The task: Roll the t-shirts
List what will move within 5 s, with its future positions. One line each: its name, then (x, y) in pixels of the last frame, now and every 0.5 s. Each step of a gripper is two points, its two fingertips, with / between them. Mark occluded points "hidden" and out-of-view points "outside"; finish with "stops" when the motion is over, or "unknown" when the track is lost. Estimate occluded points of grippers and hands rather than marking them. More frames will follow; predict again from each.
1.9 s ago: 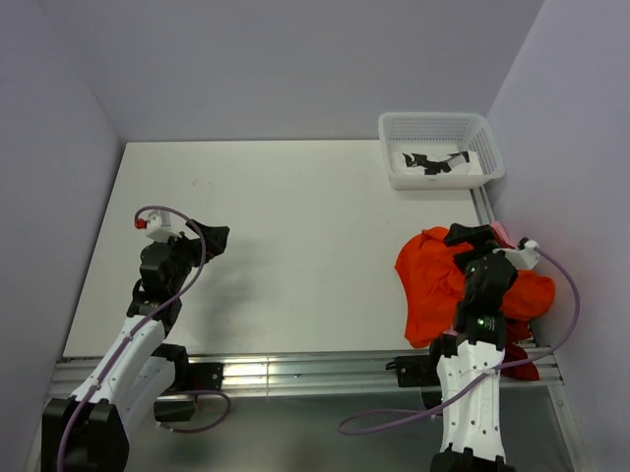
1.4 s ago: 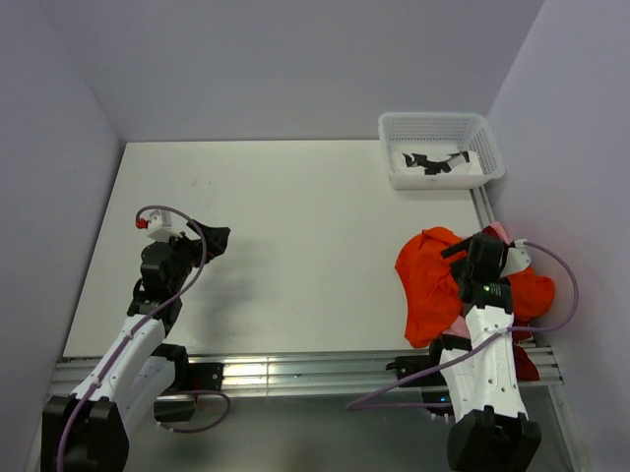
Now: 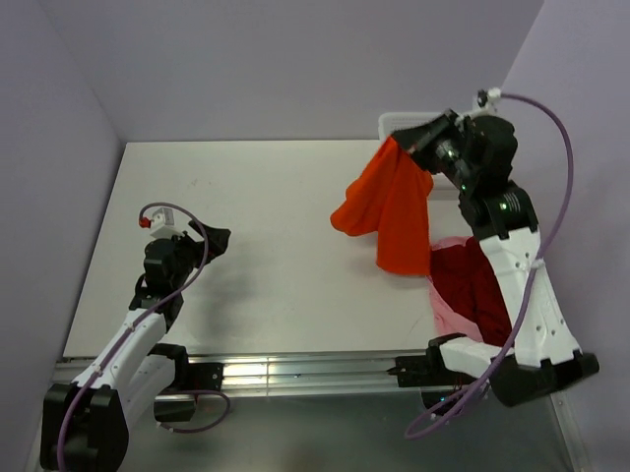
orange t-shirt: (391, 206) (341, 240) (321, 256) (322, 261) (322, 261) (323, 261) (318, 265) (302, 275) (308, 274) stops
robot's left gripper: (206, 242)/(227, 230) (200, 238)/(222, 227) (206, 245)/(228, 233) (203, 245)/(225, 231) (191, 248)/(212, 230) (192, 249)/(213, 231) (193, 249)/(213, 232) (194, 249)/(215, 232) (197, 250)/(218, 234) stops
robot's right gripper: (394, 134)/(394, 134) (356, 139)/(358, 140) (359, 226)/(380, 232) (300, 269)/(317, 259) (266, 269)/(286, 251) (281, 267)/(289, 258) (276, 254)/(276, 254) (352, 219)/(357, 219) (347, 229)/(364, 230) (330, 256)/(346, 252) (334, 257)/(343, 254)

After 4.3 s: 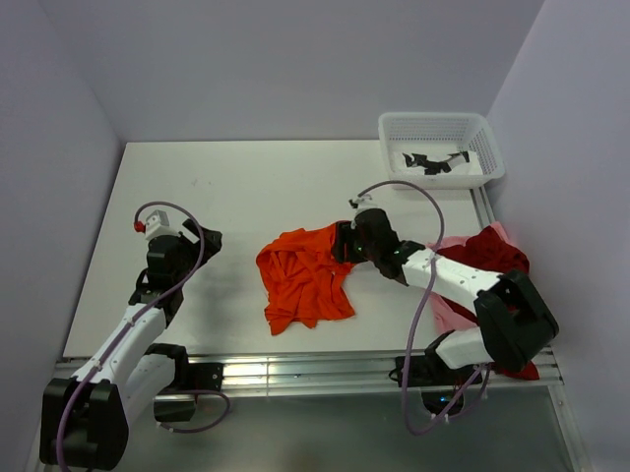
orange t-shirt: (308, 274) (308, 274) (308, 274) (323, 272) stops
robot's left gripper: (198, 249)/(219, 233) (199, 248)/(220, 232) (201, 249)/(221, 233) (234, 244)/(257, 236) (240, 243)/(264, 238) stops
robot's right gripper: (333, 250)/(350, 248) (331, 256)/(345, 252) (344, 250)/(344, 250) (405, 233)/(406, 234) (395, 237)/(409, 245) (396, 251)/(407, 258) (395, 249)/(408, 258) (395, 252)/(400, 255) (396, 244)/(400, 247) (404, 245)/(414, 253) (402, 252)/(411, 262)

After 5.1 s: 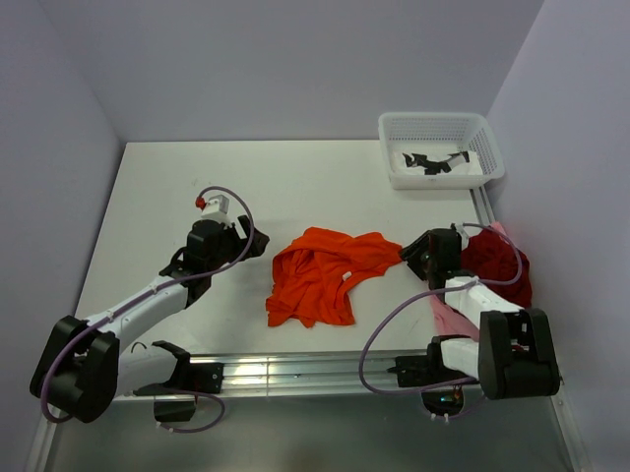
orange t-shirt: (323, 272) (323, 272) (323, 272) (323, 272) (339, 267) (350, 265) (349, 266) (335, 242) (322, 221) (336, 260) (342, 265)
robot's left gripper: (244, 242)/(267, 237) (242, 242)/(266, 238) (241, 240)/(265, 235) (242, 242)/(266, 237) (262, 244)/(288, 245) (282, 246)/(303, 249) (300, 246)/(311, 247) (284, 234)/(284, 234) (273, 214)/(273, 214) (269, 282)/(293, 285) (260, 291)/(285, 292)
robot's right gripper: (401, 251)/(410, 261) (400, 251)/(407, 260) (397, 250)/(403, 257) (400, 252)/(400, 252) (418, 186)/(418, 186) (408, 189)/(408, 189) (404, 192)/(404, 192) (407, 181)/(407, 181) (420, 145)/(420, 145) (443, 182)/(443, 182) (444, 200)/(444, 200)

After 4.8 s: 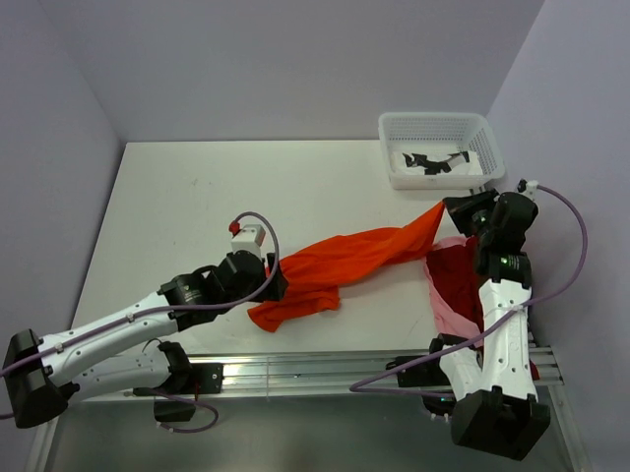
orange t-shirt: (343, 264) (341, 267) (345, 269) (344, 269) (336, 268) (312, 261) (285, 255) (286, 256) (286, 257) (288, 255) (291, 251)
robot's left gripper: (263, 281)/(287, 282) (260, 294)/(285, 295) (260, 285)/(285, 285) (255, 277)/(281, 276) (273, 286)/(296, 288) (242, 259)/(242, 259) (215, 241)/(215, 241) stops
robot's right gripper: (447, 199)/(447, 199) (440, 213)/(440, 213) (439, 262)/(439, 262) (428, 272)/(428, 272) (423, 270)/(423, 270) (415, 265)/(415, 265) (384, 271)/(384, 271) (379, 284)/(388, 291) (375, 290)/(385, 297) (370, 289)/(379, 296) (374, 291)/(374, 291)

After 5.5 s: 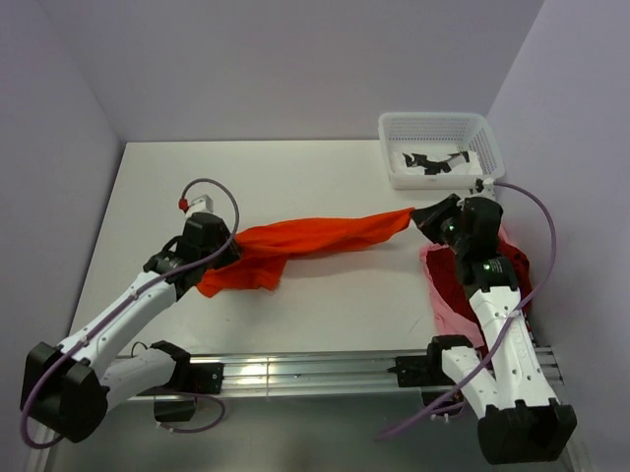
orange t-shirt: (294, 247) (310, 252) (316, 254) (314, 254) (313, 254) (304, 249) (303, 232) (315, 206) (297, 176) (284, 146) (301, 176)
robot's left gripper: (232, 252)/(241, 248) (228, 272)/(256, 262) (227, 260)/(246, 251) (241, 259)/(257, 252) (248, 250)/(248, 250) (222, 215)/(222, 215) (160, 172)/(160, 172) (65, 171)/(65, 171) (146, 125)/(146, 125) (115, 89)/(115, 89) (52, 136)/(52, 136)
robot's right gripper: (412, 213)/(412, 213) (436, 236)/(436, 236) (432, 240)/(432, 240) (428, 243)/(428, 243) (428, 243)/(428, 243) (432, 217)/(432, 217) (460, 146)/(460, 146) (474, 148)/(474, 148) (449, 93)/(449, 93) (440, 35)/(440, 35) (482, 82)/(482, 82)

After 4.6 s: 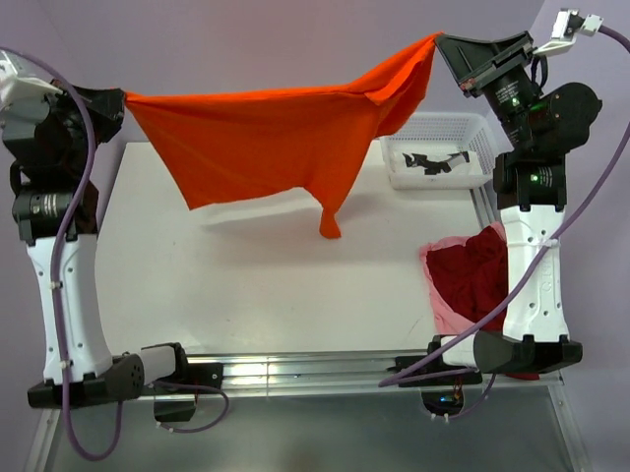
orange t-shirt: (285, 140) (307, 189) (296, 284) (293, 274) (291, 263) (288, 252) (288, 252) (288, 252) (287, 248) (286, 241) (285, 236)
robot's left gripper: (117, 89)/(117, 89) (39, 151)/(39, 151) (126, 148)/(126, 148) (170, 215)/(170, 215) (171, 177)/(172, 177) (160, 191)/(173, 169) (169, 237)/(181, 217) (179, 255)/(190, 239) (181, 241)/(191, 226) (182, 226)/(192, 212) (183, 226)/(192, 212)
robot's right gripper: (439, 35)/(439, 35) (504, 110)/(504, 110) (430, 95)/(430, 95) (367, 168)/(367, 168) (344, 120)/(346, 122) (343, 117)/(354, 129) (361, 200)/(374, 210) (369, 241)/(375, 246) (368, 232)/(372, 235) (370, 228)/(372, 230) (368, 214)/(368, 214)

